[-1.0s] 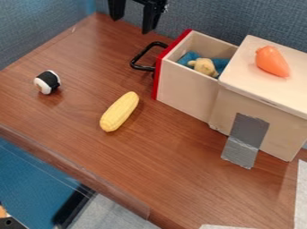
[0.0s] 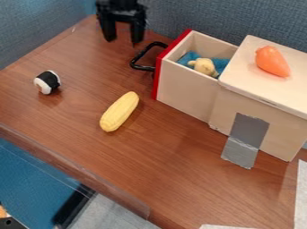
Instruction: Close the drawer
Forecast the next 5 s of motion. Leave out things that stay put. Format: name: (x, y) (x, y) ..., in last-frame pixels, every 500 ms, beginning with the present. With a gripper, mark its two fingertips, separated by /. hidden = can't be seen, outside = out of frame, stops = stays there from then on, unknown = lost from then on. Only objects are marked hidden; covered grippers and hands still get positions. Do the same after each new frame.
red-fronted wooden drawer: (197, 76) (198, 76) (198, 76) (199, 76) (200, 76) (201, 77) (207, 79) (220, 84) (234, 90) (247, 95) (254, 98)
black robot gripper: (111, 41)/(136, 45) (122, 49)/(142, 54) (126, 52)/(142, 57) (130, 55)/(143, 58) (134, 57)/(143, 60) (138, 60)/(143, 61) (144, 62)/(148, 63) (157, 66)/(161, 67) (170, 69)/(174, 70) (182, 74)/(187, 75) (190, 76)/(194, 77)

